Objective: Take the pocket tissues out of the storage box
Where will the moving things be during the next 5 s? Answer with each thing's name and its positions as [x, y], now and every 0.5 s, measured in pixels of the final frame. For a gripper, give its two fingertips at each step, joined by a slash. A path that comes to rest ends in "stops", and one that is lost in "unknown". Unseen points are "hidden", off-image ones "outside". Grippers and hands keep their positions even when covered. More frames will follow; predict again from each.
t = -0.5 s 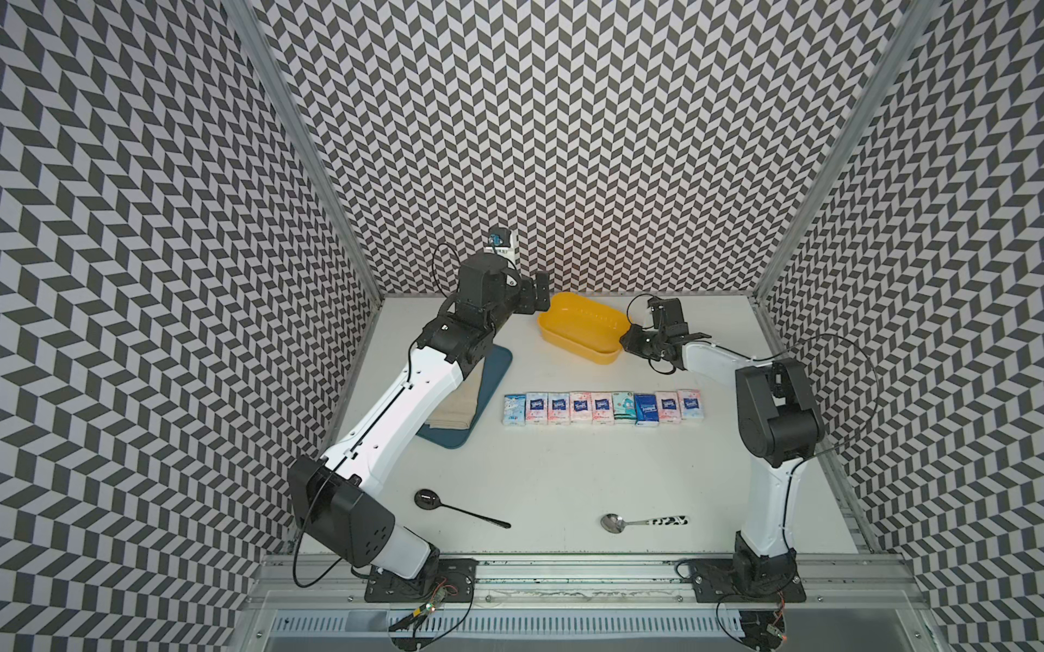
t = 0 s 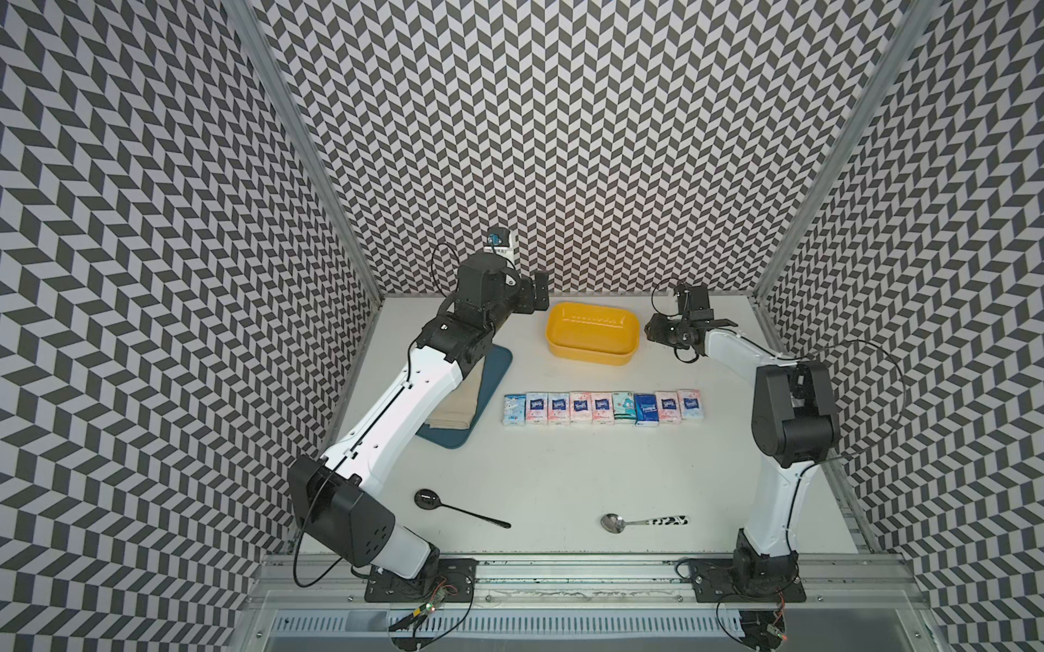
yellow storage box: [594, 333] [594, 333] [594, 333] [593, 330] [596, 329] [605, 336] [615, 343] stops
robot's left gripper: [501, 273]/[546, 274] [501, 278]/[545, 279] [499, 278]/[543, 279] [498, 277]/[543, 279] [496, 277]/[541, 278] [491, 276]/[536, 276] [493, 276]/[537, 277] [494, 276]/[538, 277] [484, 285]/[528, 283] [438, 347]/[479, 342] [416, 374]/[456, 367]
robot's right gripper: [644, 328]/[658, 333] [606, 362]/[623, 368] [599, 362]/[614, 372] [604, 341]/[618, 354] [608, 330]/[622, 343] [610, 334]/[618, 340] [634, 332]/[640, 338] [642, 322]/[654, 331] [660, 300]/[695, 309] [699, 358]/[740, 367] [700, 373]/[740, 381]

